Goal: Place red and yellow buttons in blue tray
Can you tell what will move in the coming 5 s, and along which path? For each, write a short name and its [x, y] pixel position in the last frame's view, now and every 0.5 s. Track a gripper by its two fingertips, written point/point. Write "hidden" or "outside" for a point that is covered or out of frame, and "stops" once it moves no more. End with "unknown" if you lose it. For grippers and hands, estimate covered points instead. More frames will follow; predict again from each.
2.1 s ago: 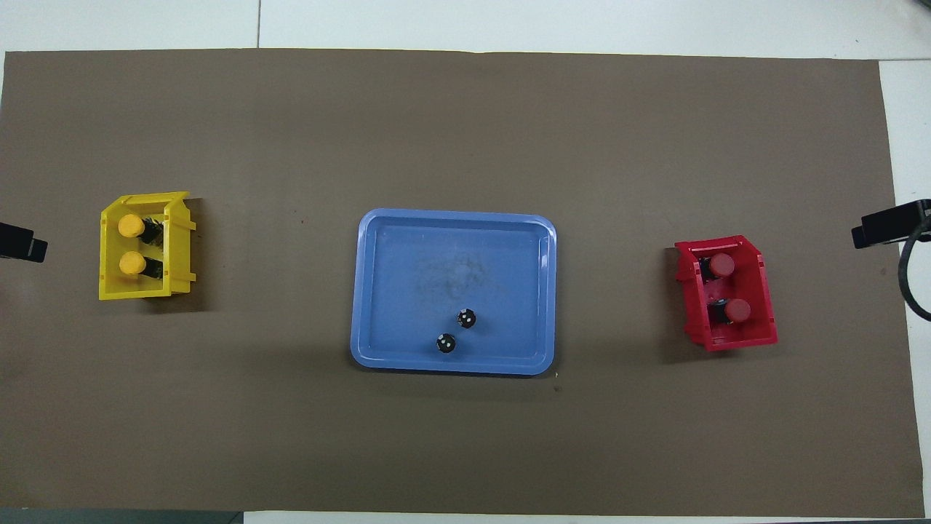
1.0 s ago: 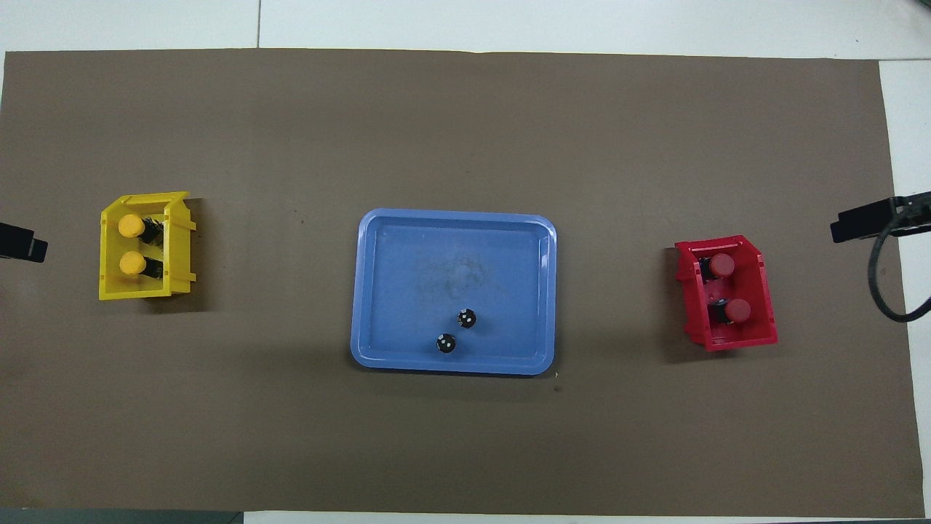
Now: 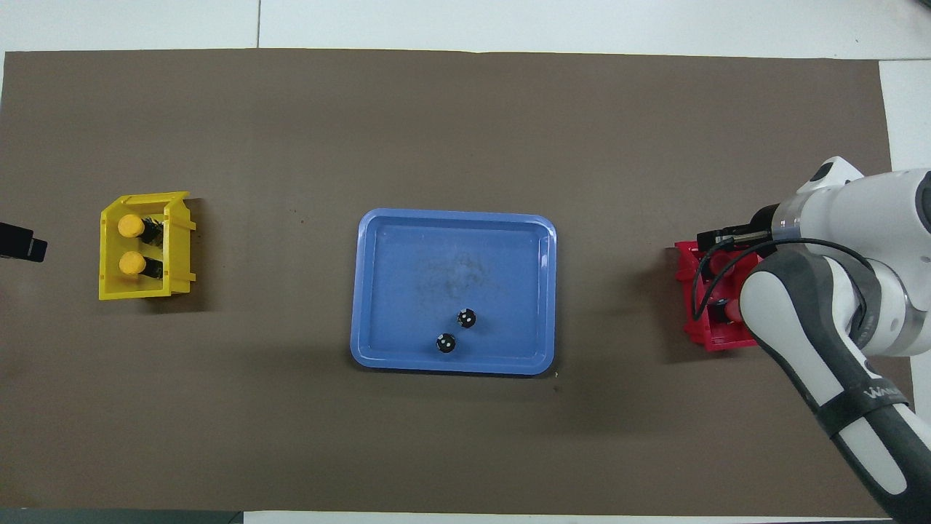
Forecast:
red button: [719, 266] [719, 266] [719, 266] [719, 266] [721, 257] [730, 223] hidden hidden [468, 258] stops
robot's left gripper: [34, 250]/outside [34, 250]/outside [34, 250]/outside [34, 250]/outside [34, 250]/outside [34, 250]/outside [34, 250]/outside [18, 232]/outside [95, 206]/[38, 207] [141, 198]/[98, 199] [148, 209]/[106, 210]
robot's right gripper: [741, 236]/[703, 240] [732, 245]/[697, 250] [737, 250]/[702, 256] [736, 257]/[707, 262] [748, 256]/[725, 261] [676, 199]/[648, 205] [488, 251]/[463, 251] [485, 251]/[462, 251] [492, 240]/[454, 240] [691, 217]/[632, 223] [813, 289]/[766, 301]

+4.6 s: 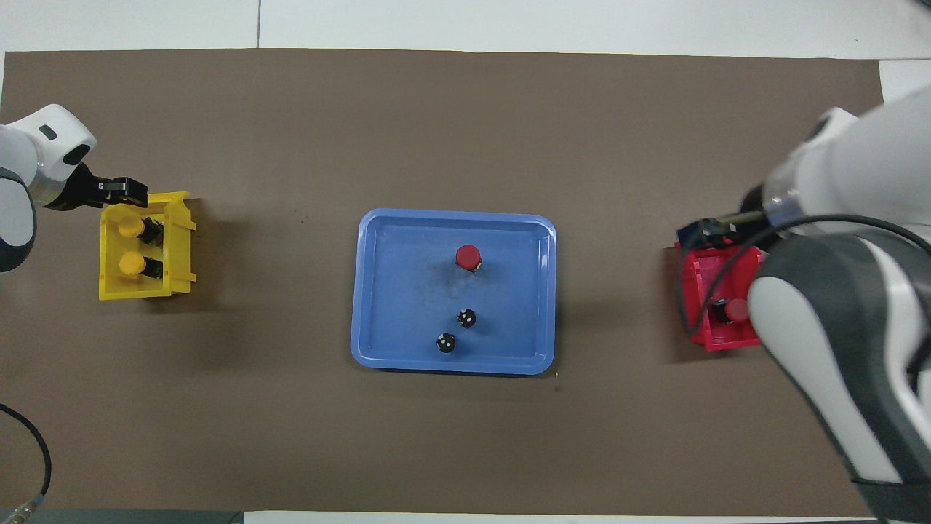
red button: [732, 310] [732, 310] [732, 310] [732, 310] [738, 305] [691, 257] [618, 243] [593, 240] [553, 244] [533, 259] [516, 268]
yellow button: [138, 227] [138, 227] [138, 227] [138, 227] [162, 195] [329, 199] [405, 227] [416, 249] stops
robot's left gripper: [142, 199]/[99, 201] [148, 209]/[106, 210] [152, 216]/[112, 217] [142, 215]/[119, 216] [138, 181]/[112, 184] [357, 183]/[332, 187] [423, 222]/[401, 225] [427, 236]/[403, 239] [398, 209]/[352, 219] [176, 196]/[117, 201] [132, 242]/[88, 242]
robot's right gripper: [733, 232]/[674, 239] [801, 288]/[755, 300] [752, 288]/[714, 297] [747, 301]/[712, 310] [744, 304]/[722, 310] [689, 243]/[663, 246] [624, 236]/[597, 238] [608, 234]/[582, 235] [565, 235]/[541, 236] [541, 254]/[518, 254] [527, 262]/[505, 260]

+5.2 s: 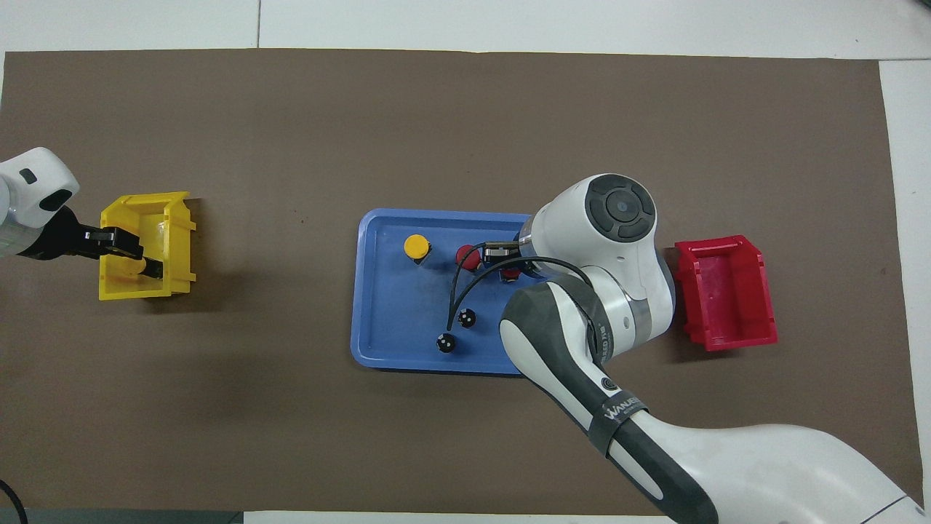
yellow button: [140, 265] [140, 265] [140, 265] [140, 265] [138, 262] [252, 227] [351, 247] [377, 260] stops
robot's left gripper: [136, 250]/[95, 250] [140, 260]/[100, 260] [144, 261]/[105, 261] [148, 260]/[111, 260] [133, 256]/[110, 256] [227, 207]/[200, 210] [368, 239]/[344, 242] [387, 251]/[363, 254] [386, 253]/[358, 257] [361, 234]/[303, 246] [204, 202]/[137, 213]
robot's right gripper: [524, 264]/[500, 263] [588, 236]/[531, 233] [761, 220]/[691, 212] outside/[855, 223] [925, 231]/[842, 233] stops

